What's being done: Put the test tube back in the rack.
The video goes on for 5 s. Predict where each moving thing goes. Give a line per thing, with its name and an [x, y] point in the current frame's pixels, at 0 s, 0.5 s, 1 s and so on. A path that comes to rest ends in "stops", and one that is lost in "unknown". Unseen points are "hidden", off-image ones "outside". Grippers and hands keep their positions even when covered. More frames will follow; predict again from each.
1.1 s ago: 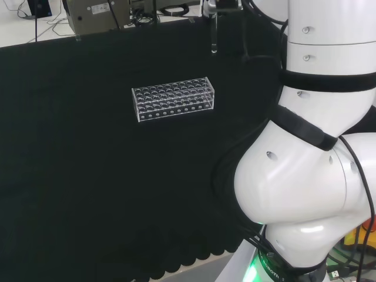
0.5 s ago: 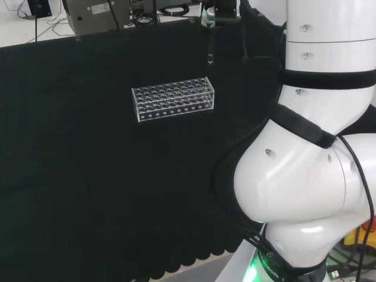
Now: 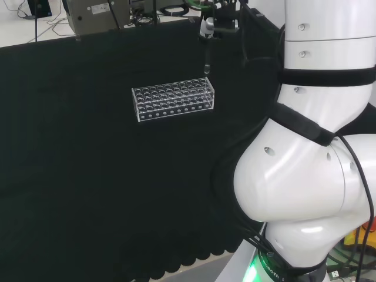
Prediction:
clear test tube: [208, 53] [206, 56] [204, 58] [203, 60] [204, 60] [204, 64] [204, 68] [203, 72] [203, 78] [203, 85] [201, 88]
robot's hand: [210, 40] [203, 45] [204, 46] [205, 48] [205, 48] [207, 51] [205, 56] [202, 61] [202, 68] [202, 75] [203, 78]

